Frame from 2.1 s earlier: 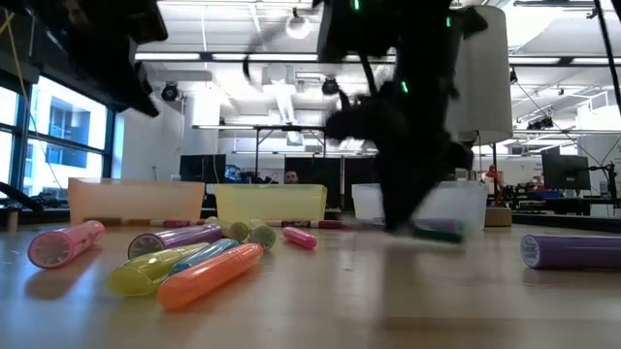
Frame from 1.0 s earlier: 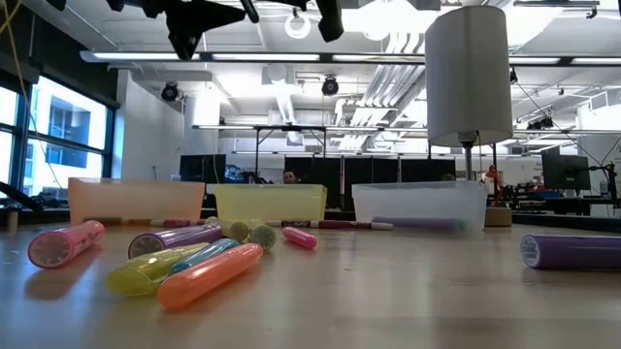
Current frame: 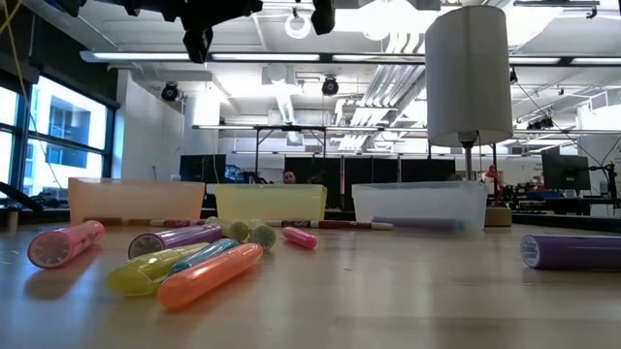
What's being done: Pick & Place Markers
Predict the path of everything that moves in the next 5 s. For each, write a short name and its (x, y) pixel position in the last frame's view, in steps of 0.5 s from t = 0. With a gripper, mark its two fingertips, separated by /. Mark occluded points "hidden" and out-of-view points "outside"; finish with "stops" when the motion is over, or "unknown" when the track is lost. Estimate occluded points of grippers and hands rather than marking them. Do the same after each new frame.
green dry-erase marker: hidden (213, 19) (167, 83) (149, 142) (142, 197) (142, 216) (144, 221) stops
robot's left gripper: outside (250, 22)/(249, 18) (149, 118)/(149, 117) (148, 158)/(149, 158) (133, 195)/(136, 195) (145, 182)/(148, 181) (204, 84)/(206, 78) (223, 50)/(223, 49) (239, 78)/(239, 78) (192, 80)/(192, 80) (166, 103)/(166, 103)
robot's right gripper: outside outside (228, 3)/(238, 22) outside/(237, 18) outside/(237, 12) outside/(240, 19) (249, 46)/(261, 63) (316, 113)/(324, 124) (400, 145)/(399, 146) (520, 132)/(520, 132) (563, 149)/(563, 149)

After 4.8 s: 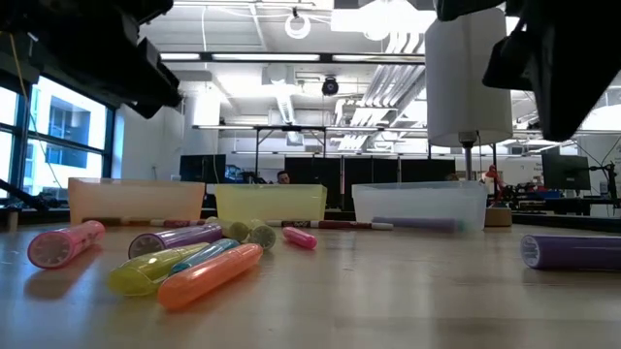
thick purple marker: (590, 252) (591, 252) (592, 252) (566, 210) (444, 85) (428, 117) (429, 171) (427, 191) (427, 194) (419, 222) (418, 223)
robot's left gripper: (175, 97)/(175, 97) (166, 103)/(166, 103) (165, 103)/(165, 103) (157, 101)/(157, 101) (158, 80)/(158, 80) (207, 62)/(207, 62) (230, 51)/(230, 51) (201, 108)/(201, 108) (201, 78)/(201, 78) stops
robot's right gripper: (559, 139)/(559, 139) (596, 176)/(588, 178) outside/(582, 271) (566, 261)/(554, 259) (385, 63)/(388, 70) (401, 120)/(403, 121) (405, 184)/(407, 184) (413, 192)/(415, 192) (413, 192)/(415, 192) (413, 192)/(416, 192) (410, 186)/(416, 187)

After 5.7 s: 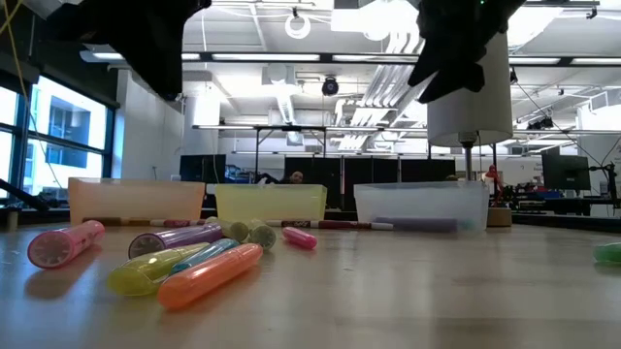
thick pink marker: (68, 243) (68, 243) (68, 243) (69, 243) (76, 243) (147, 172) (213, 114) (280, 105) (368, 114) (402, 158) (403, 208)
robot's left gripper: (169, 97)/(177, 93) (134, 108)/(161, 99) (54, 137)/(103, 139) (20, 228)/(84, 233) (43, 267)/(63, 269) (136, 191)/(149, 191) (207, 109)/(213, 106) (272, 115)/(273, 112) (364, 135)/(365, 134) (390, 163)/(391, 163) (375, 163)/(379, 162)
robot's right gripper: (409, 87)/(418, 103) (431, 78)/(437, 97) (459, 97)/(448, 125) (475, 89)/(453, 118) (480, 87)/(455, 117) (487, 88)/(460, 117) (438, 111)/(432, 127) (412, 108)/(424, 129) (410, 100)/(427, 125) stops

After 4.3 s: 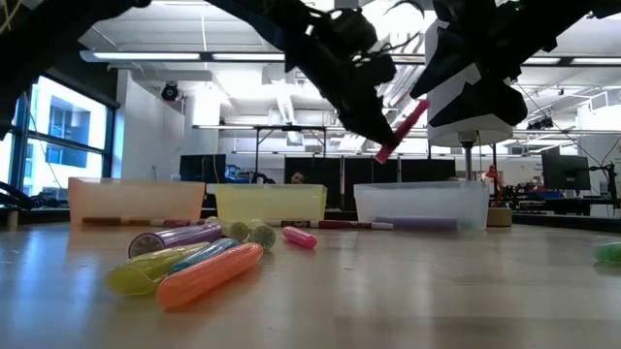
thick pink marker: (403, 131) (401, 199) (408, 221) stops
slim pink highlighter: (300, 238) (300, 238) (300, 238) (300, 238) (300, 238) (300, 238) (300, 238) (320, 235) (354, 205) (321, 118) (286, 164)
robot's left gripper: (391, 149)/(392, 148) (383, 166)/(387, 166) (388, 123)/(389, 122) (312, 117)/(312, 116) (204, 98)/(204, 98) (148, 103)/(148, 103) (132, 73)/(132, 73) (123, 73)/(123, 73) (130, 77)/(130, 77) (174, 106)/(172, 96) (179, 121)/(181, 109)
robot's right gripper: (409, 99)/(427, 125) (412, 99)/(428, 125) (428, 101)/(432, 126) (441, 105)/(437, 127) (424, 82)/(423, 100) (322, 88)/(323, 88) (289, 186)/(297, 186) (297, 245)/(316, 241) (370, 206)/(372, 204) (310, 119)/(312, 119) (277, 172)/(278, 172)

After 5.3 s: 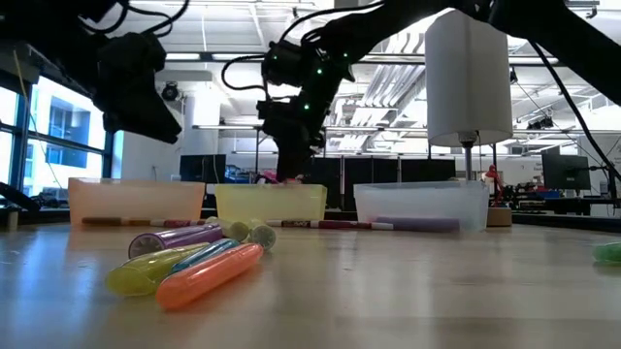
pink dry-erase marker: (170, 223) (170, 223) (170, 223) (170, 223) (170, 223) (169, 223) (168, 224) (175, 191) (162, 150) (145, 198) (142, 218)
robot's left gripper: (176, 137)/(180, 129) (180, 138)/(180, 137) (189, 155)/(180, 156) (201, 154)/(189, 155) (202, 190)/(187, 193) (195, 225)/(178, 230) (179, 232)/(177, 233) (186, 198)/(185, 197) (179, 145)/(179, 145) (145, 178)/(146, 178) (169, 143)/(173, 139)
robot's right gripper: (278, 178)/(282, 178) (293, 167)/(298, 169) (310, 126)/(311, 126) (355, 137)/(355, 137) (419, 91)/(419, 91) (423, 91)/(423, 91) (418, 101)/(418, 101) (414, 96)/(414, 96) (403, 81)/(403, 81) (398, 80)/(398, 80) (398, 80)/(398, 80)

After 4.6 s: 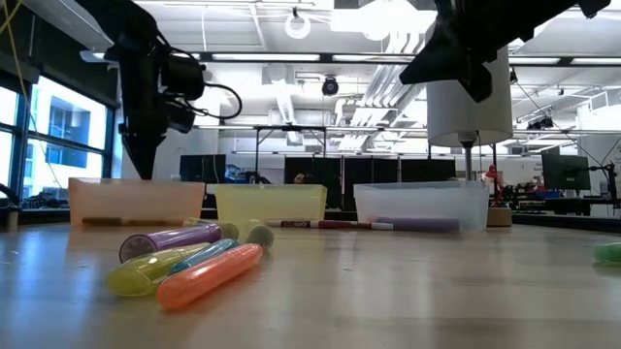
green highlighter: (613, 253) (613, 253) (613, 253) (613, 253) (613, 253) (613, 253) (612, 252) (611, 251) (473, 196) (313, 153) (269, 172)
robot's left gripper: (147, 178)/(148, 178) (176, 127)/(179, 123) (187, 48)/(187, 48) (210, 62)/(210, 61) (211, 92)/(211, 92) (210, 90)/(210, 90) (204, 88)/(204, 88) (203, 88)/(203, 88) (167, 72)/(167, 72) (141, 91)/(141, 91) (131, 104)/(131, 104)
robot's right gripper: (398, 80)/(398, 81) (398, 80)/(398, 80) (399, 81)/(399, 81) (399, 79)/(399, 79) (498, 88)/(498, 88) outside outside outside (499, 232)/(496, 231) (287, 120)/(288, 120) (267, 177)/(269, 176)

